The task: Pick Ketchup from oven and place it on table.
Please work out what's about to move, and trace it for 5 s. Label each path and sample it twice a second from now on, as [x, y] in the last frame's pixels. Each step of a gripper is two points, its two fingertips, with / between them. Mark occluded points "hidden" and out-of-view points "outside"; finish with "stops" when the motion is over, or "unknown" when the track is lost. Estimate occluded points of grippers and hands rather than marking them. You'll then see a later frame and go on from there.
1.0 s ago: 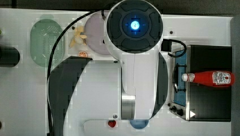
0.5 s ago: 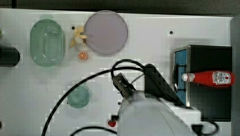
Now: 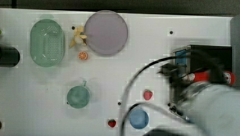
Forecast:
red ketchup bottle: [211, 79] [211, 79] [211, 79] [211, 79] [209, 79] [210, 79] [221, 75] hidden hidden hidden hidden
gripper: [177, 101]/[166, 74] [210, 93]/[207, 69] [224, 95]/[222, 73] [219, 89]/[222, 69] [213, 90]/[214, 72] [212, 86]/[214, 73] [226, 81]/[227, 67] [231, 74]/[229, 56] [177, 57]/[168, 38] [116, 67]/[105, 55] [126, 79]/[117, 69]

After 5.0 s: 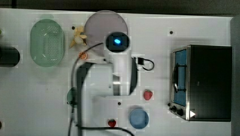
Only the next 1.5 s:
gripper: [124, 78]/[115, 68] [135, 82]/[127, 71] [132, 89]/[123, 77] [133, 70]/[121, 52]

